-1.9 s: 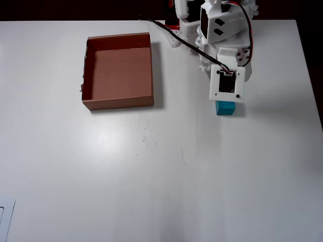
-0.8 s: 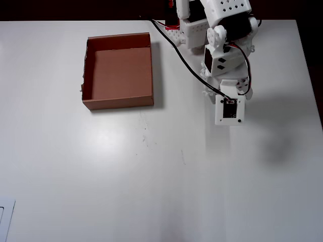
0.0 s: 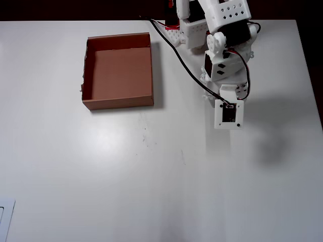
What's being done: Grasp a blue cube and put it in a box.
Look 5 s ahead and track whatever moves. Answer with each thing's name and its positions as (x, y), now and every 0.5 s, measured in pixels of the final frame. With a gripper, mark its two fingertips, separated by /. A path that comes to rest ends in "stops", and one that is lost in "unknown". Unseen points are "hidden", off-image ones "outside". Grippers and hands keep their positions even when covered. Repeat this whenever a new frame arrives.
blue cube: hidden hidden hidden hidden hidden (196, 94) (149, 81) (121, 65) (120, 66) (124, 71) (128, 76)
gripper: (220, 109)/(230, 113) (220, 109)/(225, 110) (221, 108)/(223, 109) (219, 107)/(221, 108) (218, 104)/(219, 105) (195, 97)/(196, 98) (145, 82)/(145, 84) (116, 62)/(116, 63) (119, 71)/(118, 73) (127, 76)/(127, 77) (131, 75)/(129, 79)

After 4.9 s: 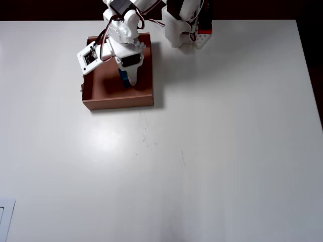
gripper: (128, 76)/(128, 77) (131, 73)/(127, 88) (126, 69)/(122, 85) (118, 62)/(116, 70) (122, 52)/(121, 56) (136, 56)/(136, 59) (138, 56)/(138, 58) (141, 59)/(141, 61) (141, 59)/(141, 62) stops

